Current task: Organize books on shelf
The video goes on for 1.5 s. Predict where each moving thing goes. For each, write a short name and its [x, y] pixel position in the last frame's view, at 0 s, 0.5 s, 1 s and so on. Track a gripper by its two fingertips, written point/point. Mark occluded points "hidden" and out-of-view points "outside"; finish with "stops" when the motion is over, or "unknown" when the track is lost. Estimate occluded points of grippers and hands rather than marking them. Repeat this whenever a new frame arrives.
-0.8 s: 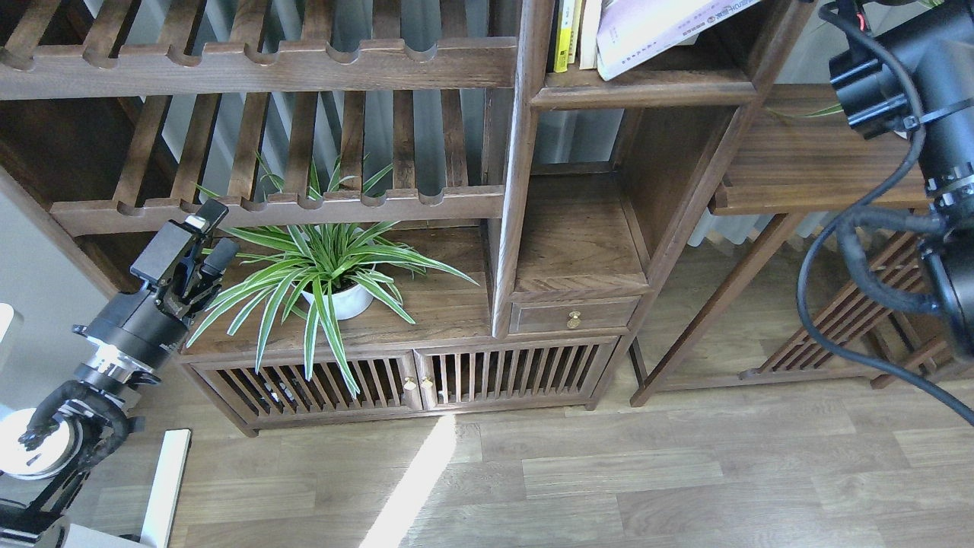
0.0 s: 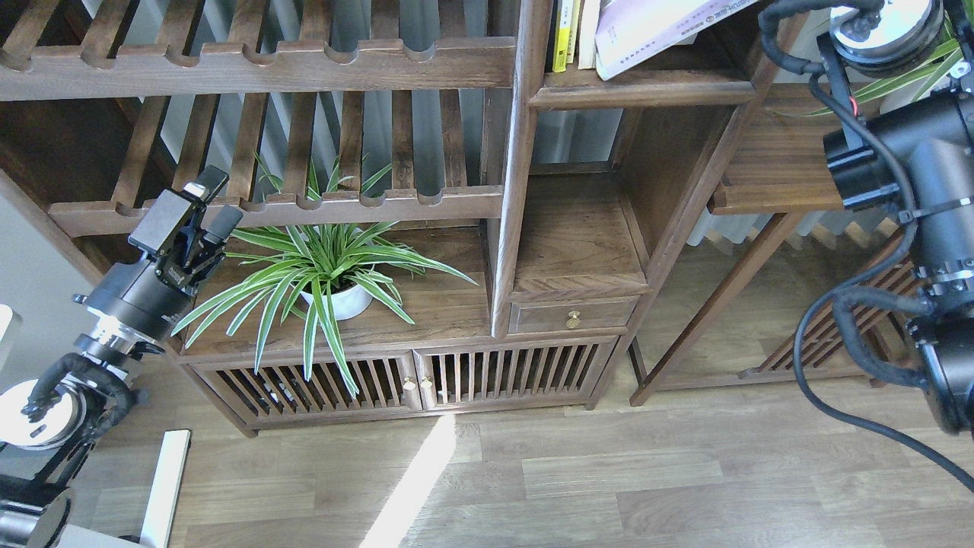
robot's left gripper: [210, 169]/[280, 212] [224, 136]/[295, 182] [242, 41]/[319, 98] outside/[439, 49]
robot's right gripper: outside outside outside/[586, 13] [604, 20]/[531, 85]

